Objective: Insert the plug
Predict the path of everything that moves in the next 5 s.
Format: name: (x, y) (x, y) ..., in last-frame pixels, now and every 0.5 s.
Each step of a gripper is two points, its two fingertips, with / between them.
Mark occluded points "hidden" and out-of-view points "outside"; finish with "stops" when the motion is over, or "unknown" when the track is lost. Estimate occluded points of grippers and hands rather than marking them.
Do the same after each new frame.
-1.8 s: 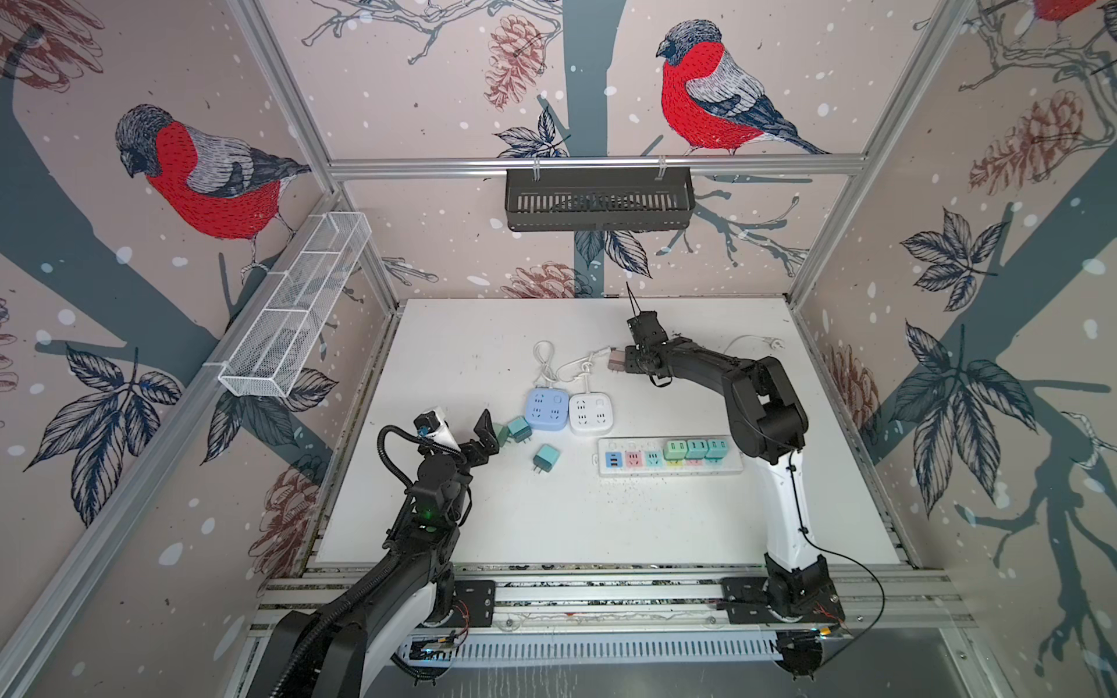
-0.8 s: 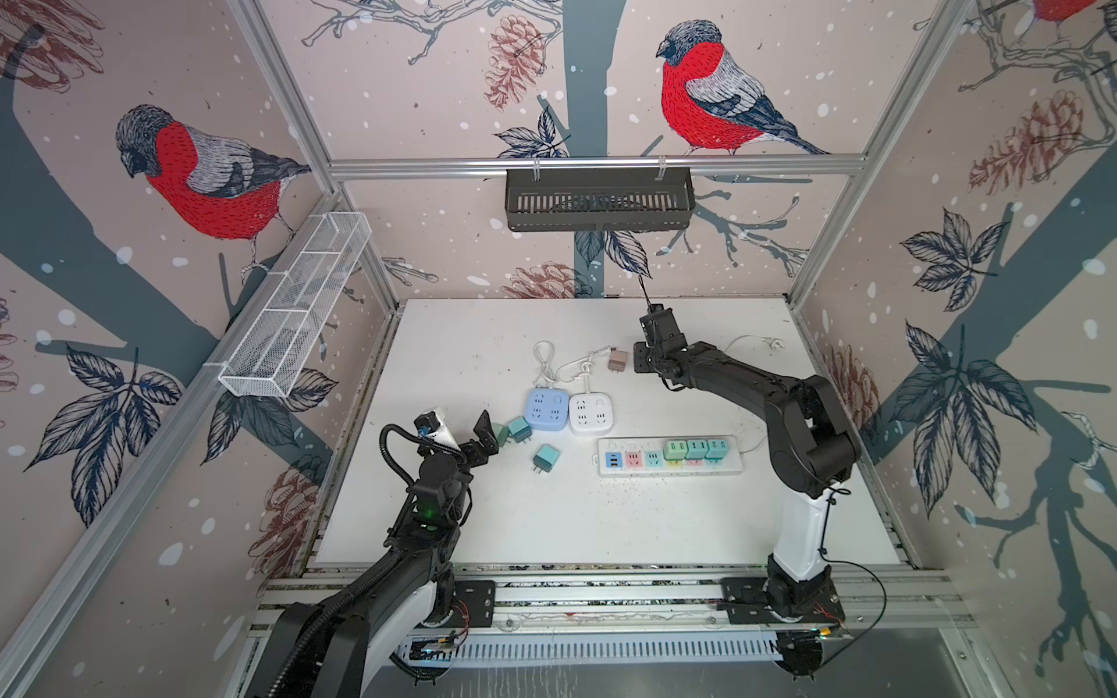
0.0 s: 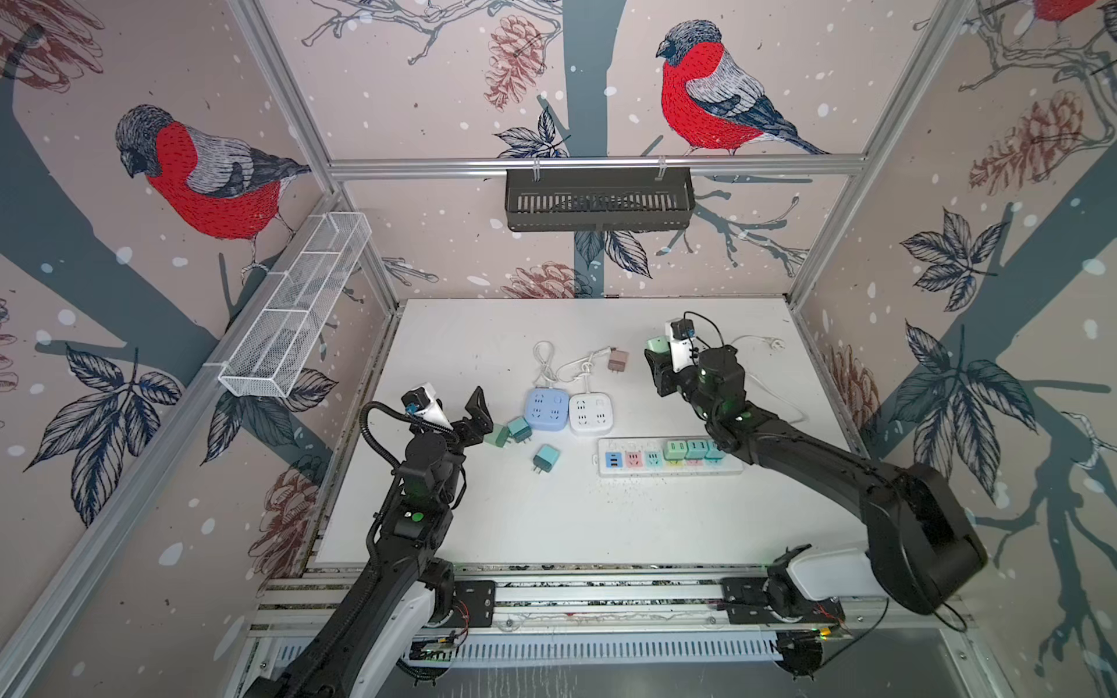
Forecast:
light green plug: (658, 347) (651, 385) (651, 430) (644, 450) (638, 461) (635, 459) (632, 457) hidden hidden hidden hidden
robot's left gripper: (440, 400)/(479, 389) (466, 393)/(500, 392) (510, 394)/(535, 408) (557, 411)/(575, 434) (604, 437)/(621, 464) (626, 450)/(641, 477) (635, 449)/(647, 467) (639, 450)/(647, 461) (608, 434)/(618, 445) (601, 444)/(609, 456) (619, 451)/(624, 465)
robot's right gripper: (646, 351)/(663, 345) (637, 392)/(654, 380) (641, 442)/(655, 421) (634, 474)/(646, 450) (630, 470)/(641, 448) (627, 469)/(639, 447) (623, 470)/(634, 449) (623, 473)/(642, 441) (648, 450)/(690, 414) (726, 399)/(776, 402) (759, 401)/(797, 423)

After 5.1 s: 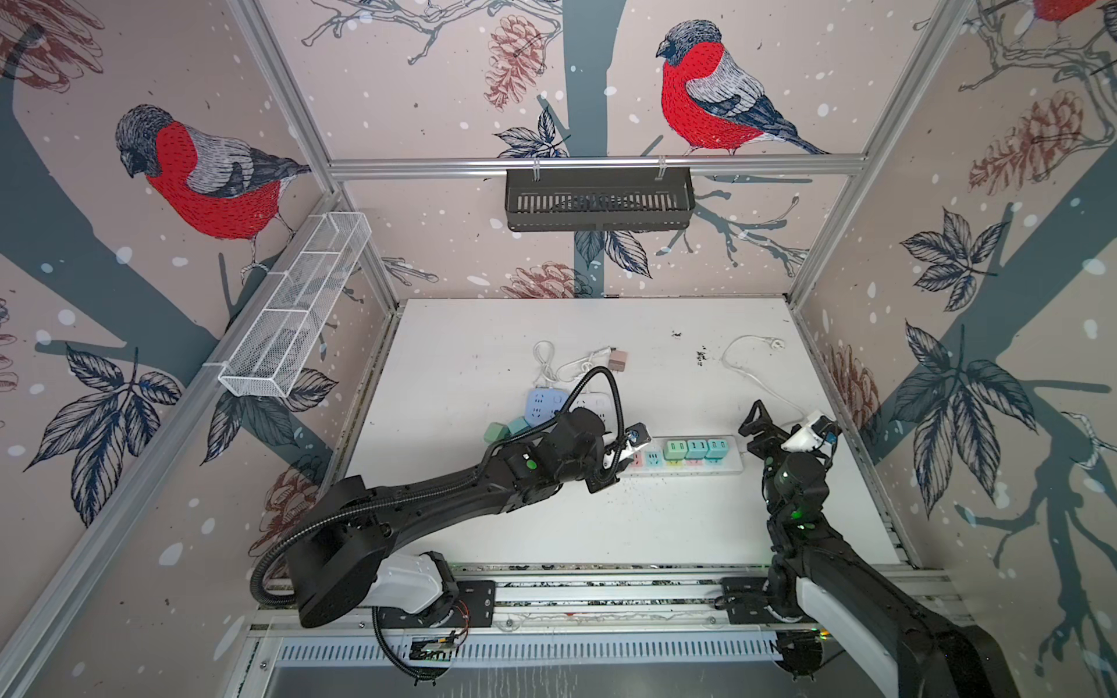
robot's left gripper: (626, 447)/(631, 461) (648, 435)/(651, 448) (652, 439)/(655, 452) (660, 444)/(662, 456) (662, 445)/(665, 458) (663, 448)/(665, 460) (662, 448)/(664, 460) (660, 439)/(663, 466) (655, 425)/(661, 470) (600, 387)/(625, 426) (498, 382)/(543, 386)
robot's right gripper: (758, 402)/(794, 425) (743, 397)/(779, 417) (739, 396)/(775, 415) (735, 393)/(771, 412) (734, 393)/(770, 411) (733, 393)/(769, 411) (731, 393)/(768, 410) (731, 392)/(767, 410) stops

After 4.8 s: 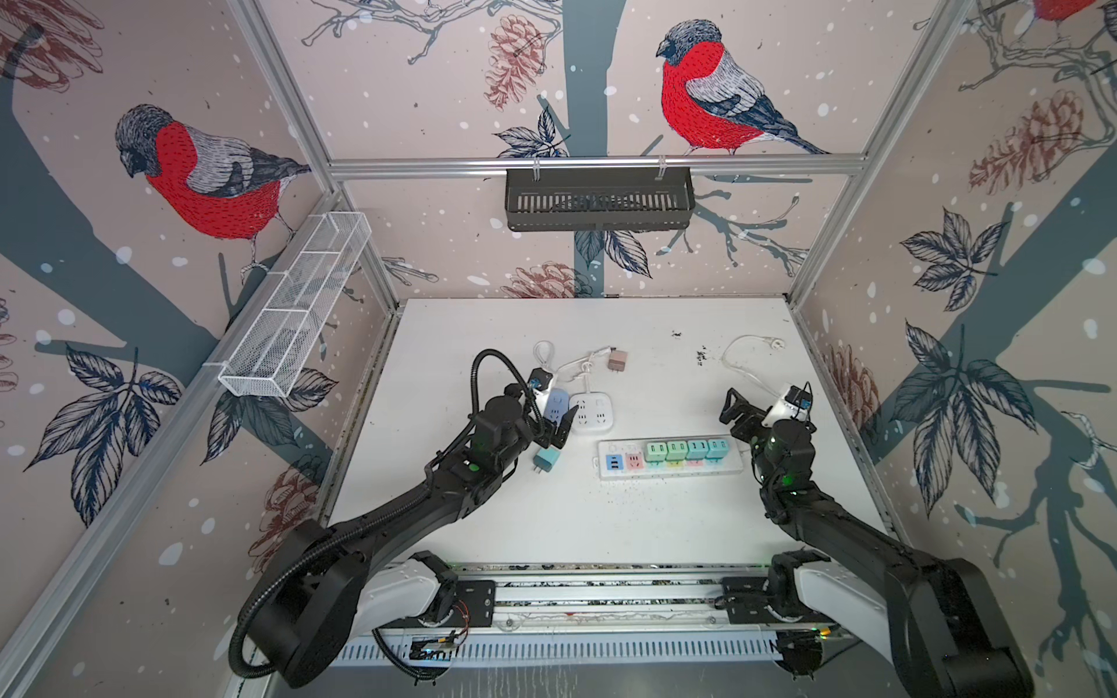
robot's left gripper: (538, 384)/(577, 407) (464, 389)/(508, 374) (416, 413)/(457, 386) (412, 434)/(452, 407) (412, 433)/(452, 406) (411, 436)/(451, 408) stops
robot's right gripper: (731, 391)/(768, 408) (739, 386)/(776, 410) (738, 387)/(777, 409) (736, 380)/(775, 399) (645, 348)/(690, 356) (630, 342)/(670, 350) (609, 345)/(640, 350) (607, 358)/(636, 362) (607, 360)/(627, 362) (610, 362)/(624, 363) (618, 366)/(636, 365)

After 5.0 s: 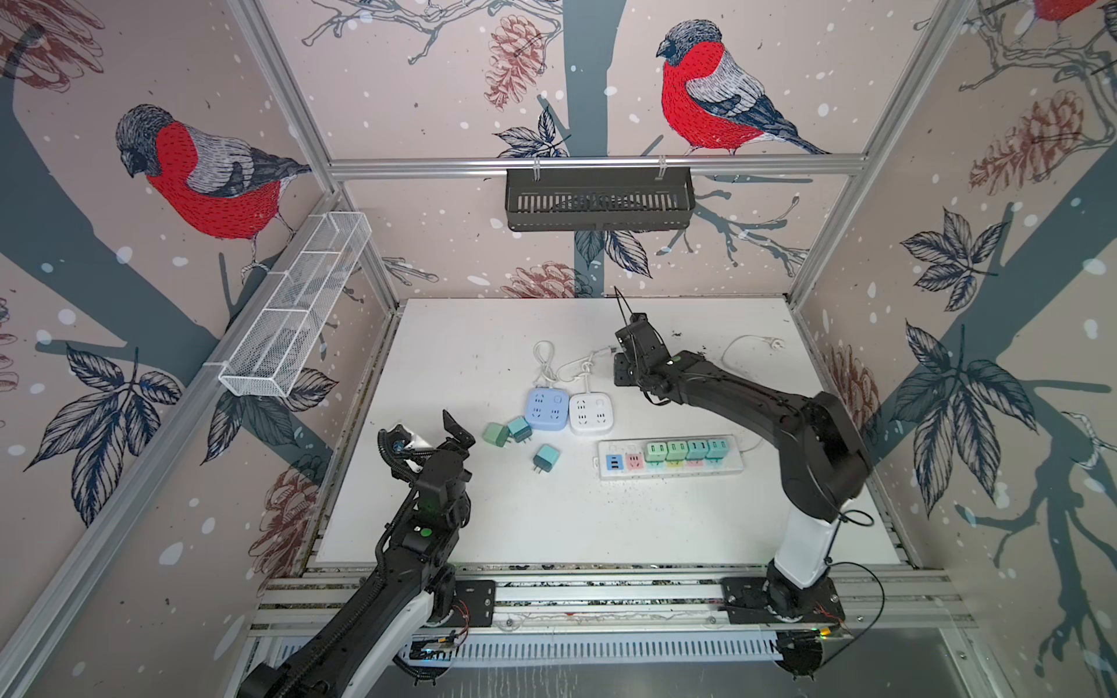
pink plug: hidden hidden (682, 410) (690, 410) (698, 410) (689, 424) (687, 447) (685, 458) (649, 465) (640, 471) (635, 473)
robot's left gripper: (406, 442)/(444, 413) (406, 442)/(445, 413) (410, 439)/(448, 411) (414, 436)/(454, 409) (423, 431)/(464, 408) (435, 422)/(476, 405) (444, 419)/(486, 407) (459, 416)/(500, 409) (479, 408)/(513, 409) (563, 424)/(586, 446) (623, 460)/(642, 488)
robot's right gripper: (618, 366)/(636, 365) (656, 401)/(674, 397) (670, 420)/(689, 412) (667, 429)/(685, 418) (686, 412)/(705, 401) (671, 422)/(688, 408) (679, 457)/(693, 437) (674, 465)/(690, 444) (637, 475)/(648, 453) (629, 482)/(638, 459) (626, 483)/(636, 460)

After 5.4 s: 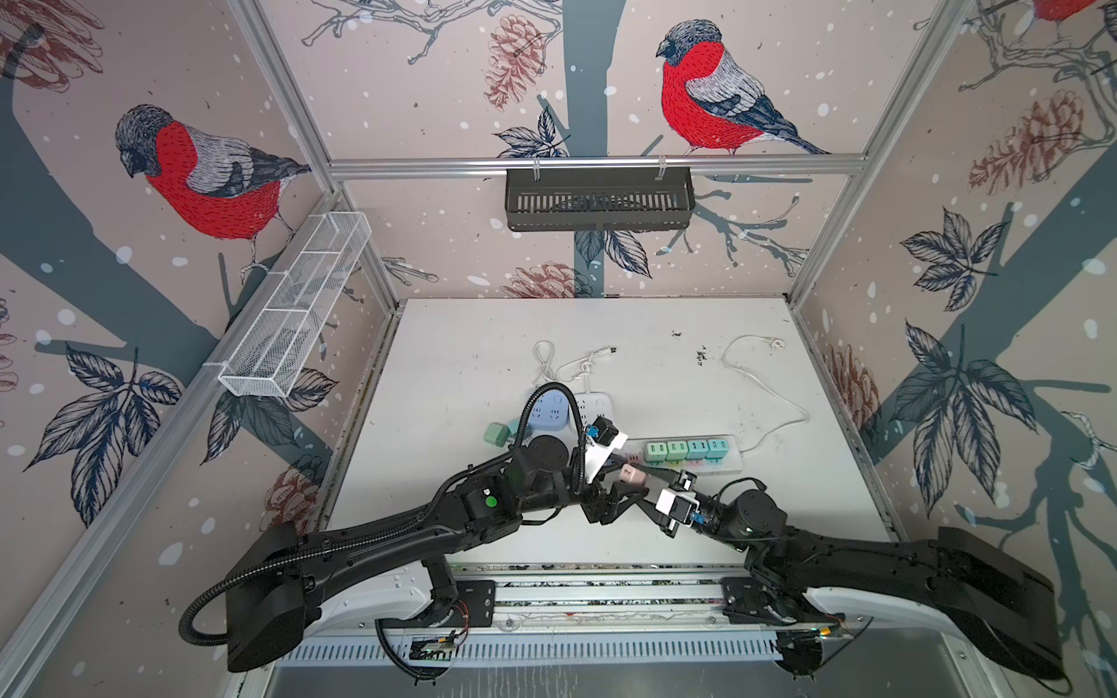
robot's left gripper: (628, 463)/(648, 492) (635, 468)/(644, 480) (637, 464)/(647, 476) (641, 466)/(649, 475) (603, 439)/(614, 451) (592, 447)/(601, 460) (613, 437)/(619, 450) (632, 443)/(636, 457) (636, 449)/(638, 462) stops
robot's right gripper: (621, 489)/(631, 466) (625, 480)/(637, 458) (626, 477)/(638, 456) (626, 481)/(638, 459) (638, 458)/(676, 420) (729, 397)/(771, 406) stops

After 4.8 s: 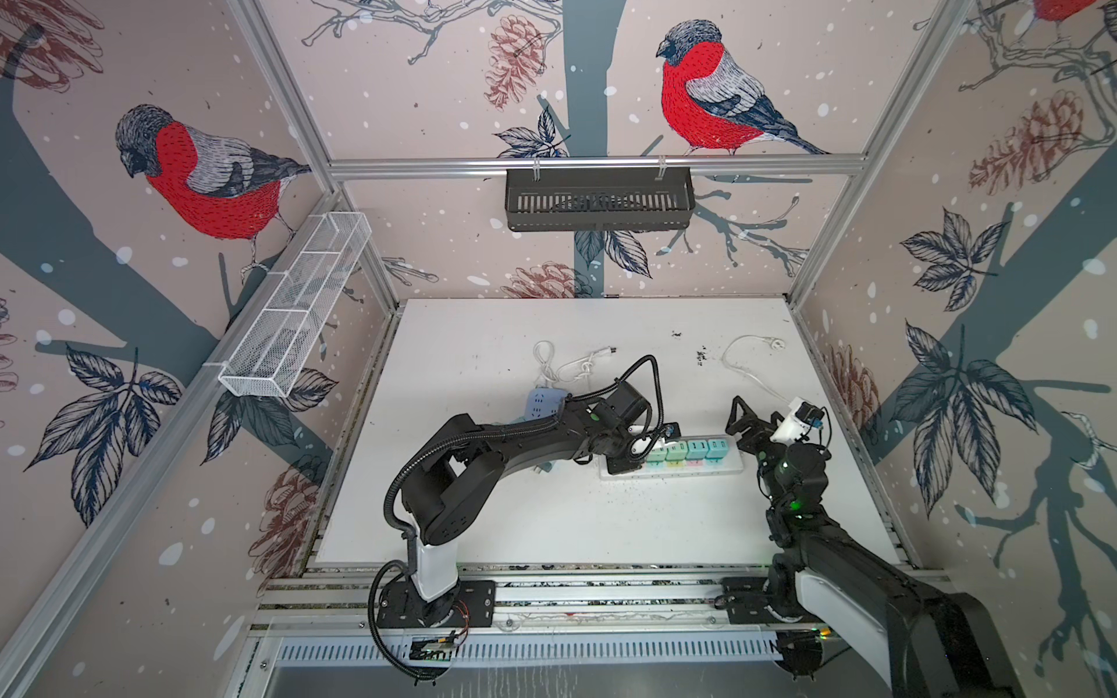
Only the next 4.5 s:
light green plug: (654, 450) (668, 444) (676, 440) (677, 440) (677, 440) (677, 440) (677, 440) hidden (677, 440) hidden
long white power strip: (670, 455) (682, 450) (690, 447) stops
robot's left gripper: (640, 449)/(642, 462) (641, 450)/(643, 462) (659, 441)/(662, 453) (660, 438)/(666, 468) (640, 416)/(654, 463) (538, 371)/(585, 399) (472, 387)/(520, 389) (464, 406)/(513, 403) (446, 404)/(490, 391) (449, 403)/(491, 389)
robot's right gripper: (737, 398)/(773, 413) (737, 398)/(773, 413) (737, 400)/(773, 414) (737, 400)/(773, 415) (736, 400)/(772, 415) (736, 366)/(766, 377) (695, 353)/(731, 360) (606, 391)/(644, 383) (530, 446)/(566, 424) (522, 441)/(562, 422)

